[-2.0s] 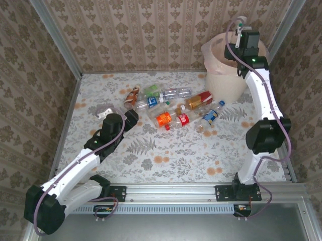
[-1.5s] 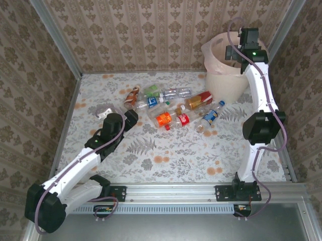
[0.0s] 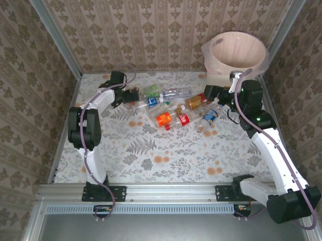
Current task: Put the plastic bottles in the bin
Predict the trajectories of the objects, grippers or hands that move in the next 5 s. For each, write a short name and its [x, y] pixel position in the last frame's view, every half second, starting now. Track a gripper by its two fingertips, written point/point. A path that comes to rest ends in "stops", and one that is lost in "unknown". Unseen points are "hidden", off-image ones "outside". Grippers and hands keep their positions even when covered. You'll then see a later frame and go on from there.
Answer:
brown coffee bottle: [132, 98] [129, 97] [127, 96] [135, 94] [145, 90] [162, 90] [172, 92] [179, 93] [181, 93] [186, 92] [200, 79]
robot's left gripper: [119, 102]/[135, 98] [122, 103]/[133, 102] [122, 103]/[131, 103] [121, 104]/[130, 103] [134, 102]/[142, 102] [158, 102]/[165, 103] [173, 105]/[178, 107] [178, 106]/[183, 108] [179, 105]/[184, 107] [176, 103]/[185, 107] [154, 99]/[167, 101]
robot's right gripper: [207, 86]/[224, 88] [208, 87]/[225, 89] [208, 87]/[225, 89] [202, 90]/[218, 90] [198, 91]/[213, 92] [191, 92]/[205, 92] [186, 90]/[197, 90] [180, 85]/[187, 86] [180, 86]/[183, 87] [182, 85]/[186, 85] [198, 71]/[204, 71]

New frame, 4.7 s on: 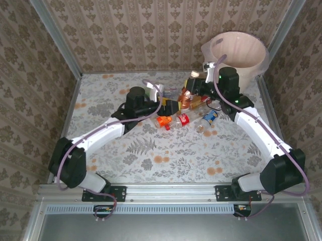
brown coffee bottle: [188, 91] [208, 70] [229, 49] [229, 53] [229, 56] [231, 63] [232, 66] stops
robot's left gripper: [170, 101]/[180, 104] [146, 101]/[160, 101] [139, 106]/[154, 103] [138, 106]/[153, 104] [137, 107]/[152, 103] [136, 109]/[151, 106] [135, 111]/[150, 107] [133, 112]/[148, 107] stops
robot's right gripper: [186, 81]/[190, 81] [206, 63]/[212, 62] [230, 37]/[237, 38] [254, 27]/[261, 30] [248, 22]/[257, 32] [244, 27]/[257, 38] [238, 31]/[256, 39] [236, 57]/[255, 65] [215, 95]/[231, 104] [213, 103]/[227, 113] [211, 110]/[223, 118]

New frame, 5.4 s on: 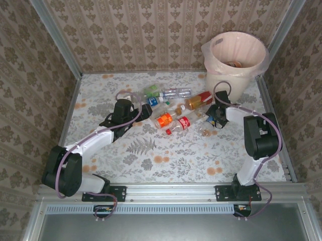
brown coffee bottle: [232, 66] [232, 66] hidden [232, 66] [232, 68] [231, 70] [230, 73] stops
blue-capped Pepsi bottle: [212, 120] [217, 105] [221, 77] [234, 45] [239, 41] [234, 53] [228, 67] [230, 70] stops
cream bin with pink liner: [233, 66] [233, 66] [233, 66] [233, 66] [233, 67] [232, 70] [232, 73] stops
robot's left gripper: [134, 113]/[148, 108] [134, 114]/[148, 108] [134, 114]/[148, 108] [133, 113]/[147, 107] [131, 114]/[145, 107] [129, 114]/[143, 107] [129, 115]/[143, 108] [130, 112]/[145, 106] [129, 99]/[146, 101] [131, 100]/[144, 109] [136, 102]/[144, 111]
robot's right gripper: [211, 113]/[220, 120] [217, 104]/[224, 108] [217, 72]/[225, 73] [226, 36]/[235, 37] [240, 28]/[250, 29] [234, 48]/[243, 48] [227, 53]/[245, 53] [229, 54]/[250, 55] [220, 63]/[240, 63] [215, 73]/[235, 74] [217, 73]/[236, 74]

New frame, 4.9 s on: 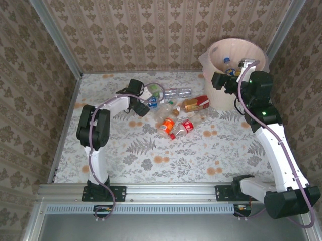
blue-labeled bottle with white cap: [150, 103] [151, 100] [152, 96] [162, 94] [178, 96] [184, 97] [196, 83] [211, 66] [226, 49] [224, 58] [220, 69]
Coca-Cola bottle: [189, 125] [192, 128] [195, 132] [198, 134] [199, 135] [200, 138] [205, 142] [210, 146] [216, 151] [222, 157] [227, 162]
orange-labeled bottle: [169, 123] [173, 125] [177, 127] [180, 128] [184, 130] [188, 132] [190, 134] [193, 137] [195, 140] [195, 140] [194, 137]
robot's left gripper: [135, 101]/[144, 111] [137, 104]/[144, 111] [138, 103]/[146, 108] [155, 106]/[162, 107] [173, 109]/[177, 110] [179, 111]/[183, 111] [178, 110]/[184, 111] [157, 101]/[169, 102] [150, 106]/[164, 106] [146, 107]/[161, 107] [143, 108]/[158, 107]
robot's right gripper: [216, 73]/[236, 74] [214, 80]/[233, 81] [208, 84]/[225, 85] [194, 93]/[207, 93] [182, 97]/[192, 96] [178, 92]/[185, 92] [180, 91]/[187, 90] [202, 65]/[211, 65] [225, 32]/[237, 34] [215, 49]/[233, 52] [229, 69]/[248, 75]

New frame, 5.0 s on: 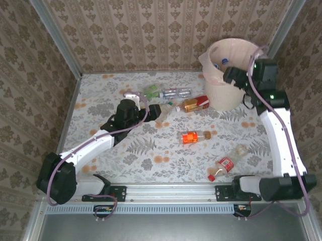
Coca-Cola bottle: [227, 163] [233, 167] [233, 167] [228, 152] [229, 112] [237, 61] [233, 47] [230, 58] [229, 64] stops
robot's left gripper: [143, 108]/[158, 107] [139, 112]/[154, 110] [137, 112]/[153, 110] [137, 113]/[152, 110] [133, 112]/[149, 109] [132, 111]/[148, 107] [130, 112]/[146, 107] [129, 112]/[144, 107] [129, 112]/[144, 107] [126, 115]/[142, 109] [129, 114]/[145, 109]
robot's right gripper: [229, 72]/[249, 79] [237, 133]/[255, 145] [231, 158]/[242, 172] [227, 149]/[233, 158] [226, 104]/[231, 110] [236, 49]/[243, 52] [233, 31]/[243, 32] [216, 49]/[228, 49] [219, 48]/[233, 50] [227, 52]/[244, 57] [213, 59]/[231, 57]

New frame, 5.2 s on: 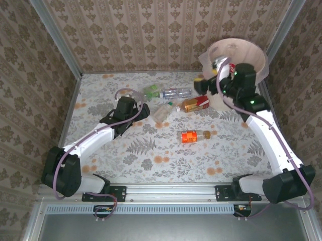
orange-labeled bottle: [194, 136] [194, 136] [194, 136] [194, 136] [194, 134] [194, 122] [203, 95] [219, 67] [239, 52] [244, 60] [241, 70]
robot's right gripper: [196, 79]/[213, 70] [184, 116]/[195, 101] [185, 142]/[191, 127] [187, 144]/[190, 130] [185, 139]/[188, 130] [181, 122]/[187, 114] [194, 90]/[203, 85] [213, 60]/[224, 56] [235, 42]/[247, 42] [247, 47]/[268, 50] [248, 47]/[271, 50]

